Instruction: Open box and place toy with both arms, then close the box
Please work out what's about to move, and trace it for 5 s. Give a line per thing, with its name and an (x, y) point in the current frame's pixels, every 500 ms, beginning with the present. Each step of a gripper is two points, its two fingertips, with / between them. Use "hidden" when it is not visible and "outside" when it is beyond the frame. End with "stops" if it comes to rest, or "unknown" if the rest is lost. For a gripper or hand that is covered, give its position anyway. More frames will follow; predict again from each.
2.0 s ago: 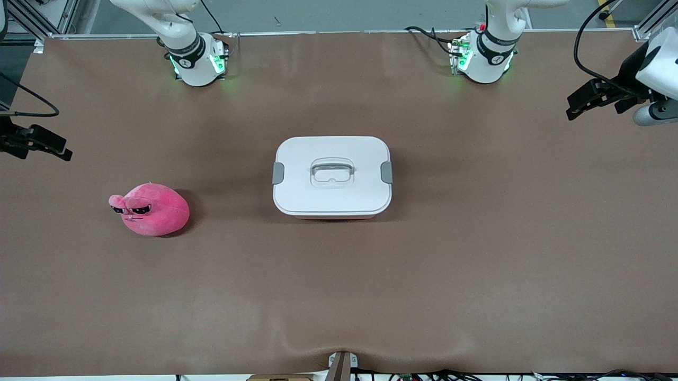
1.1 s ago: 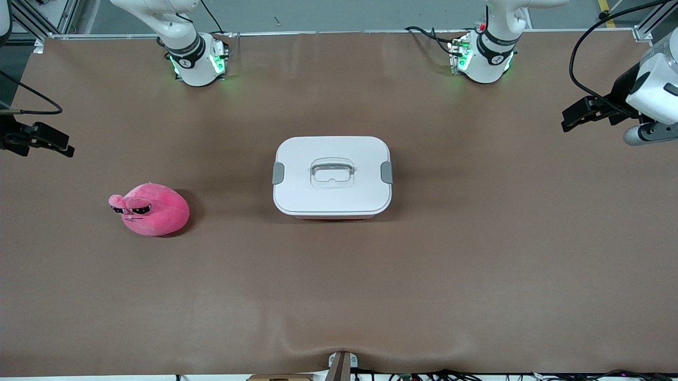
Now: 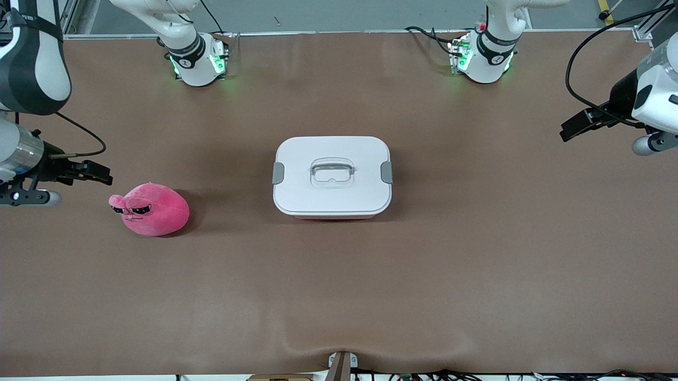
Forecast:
pink plush toy: (153, 210) (153, 210) (153, 210) (153, 210) (153, 210) (153, 210) (154, 218) (150, 217) (154, 215) (162, 211) (166, 208)
robot's left gripper: (564, 138)/(605, 124) (525, 142)/(564, 128) (482, 146)/(520, 131) (474, 149)/(510, 132) (447, 153)/(477, 129) (417, 161)/(437, 132) (388, 167)/(401, 135) (360, 177)/(364, 148) (341, 174)/(342, 158) (337, 172)/(337, 161) (331, 169)/(331, 162)
robot's right gripper: (73, 181)/(109, 181) (98, 194)/(132, 193) (109, 198)/(141, 197) (120, 197)/(144, 196) (129, 198)/(144, 197) (135, 199)/(136, 199) (130, 201)/(131, 201) (123, 198)/(125, 198) (125, 198)/(126, 197) (136, 193)/(137, 193) (139, 189)/(140, 188)

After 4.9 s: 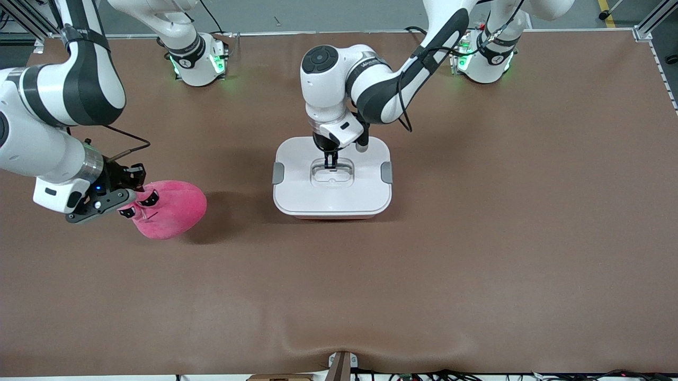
pink plush toy: (166, 208) (167, 207) (168, 204) (177, 199) (201, 190) (228, 180) (260, 164) (281, 163) (296, 169) (311, 175) (327, 180)
white box lid with grey handle: (333, 176) (333, 176) (330, 176) (347, 178) (392, 191) (419, 202) (432, 208) (444, 209) (448, 209) stops
robot's left gripper: (333, 170)/(333, 162) (330, 167)/(330, 166) (329, 170)/(329, 168) (336, 165)/(337, 162) (402, 187)/(402, 185) (426, 199)/(427, 196) (442, 207)/(442, 204) (454, 209)/(455, 207) (461, 212)/(462, 209) (474, 213)/(474, 210) (473, 210)/(473, 207)
robot's right gripper: (139, 190)/(140, 189) (141, 188)/(142, 187) (140, 184)/(142, 183) (149, 177)/(151, 176) (177, 170)/(178, 168) (207, 156)/(207, 154) (241, 141)/(241, 140) (261, 141)/(261, 139) (275, 146)/(275, 145) (277, 145)/(276, 144) (280, 154)/(271, 133)

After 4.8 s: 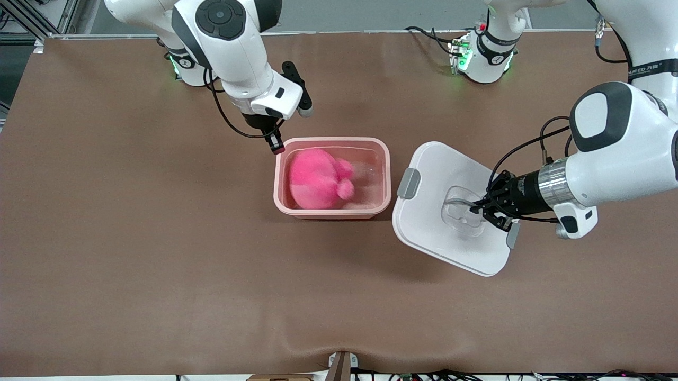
pink plush toy: (320, 179) (337, 182) (344, 183) (344, 183) hidden hidden hidden hidden hidden hidden hidden
white box lid with grey handle: (454, 208) (448, 205) (429, 196) (402, 185) (376, 183) (355, 180) (339, 178) (333, 177) stops
robot's left gripper: (473, 211)/(473, 208) (469, 209)/(469, 206) (447, 200)/(447, 197) (408, 183)/(409, 180) (381, 179)/(381, 177) (355, 176)/(355, 173) (339, 170)/(339, 168) (330, 168)/(330, 166) stops
robot's right gripper: (279, 151)/(274, 138) (278, 159)/(266, 129) (229, 177)/(226, 143) (171, 187)/(185, 152) (119, 187)/(150, 159) (75, 178)/(116, 163) (52, 170)/(93, 167) (53, 166)/(93, 165) (27, 162)/(69, 163) (20, 157)/(61, 159) (18, 158)/(61, 160)

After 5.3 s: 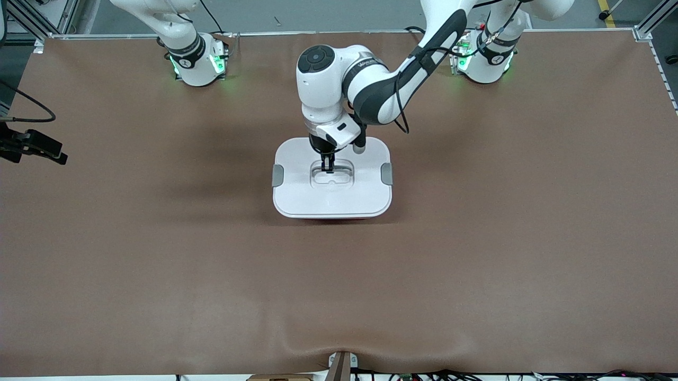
robot's left gripper: (329, 172)/(329, 167) (330, 178)/(332, 154) (346, 179)/(350, 150) (417, 190)/(430, 158) (505, 189)/(531, 162) (537, 176)/(573, 158) (558, 157)/(602, 149) (578, 135)/(623, 131) (577, 135)/(622, 130) (582, 137)/(627, 132) (582, 137)/(627, 132)

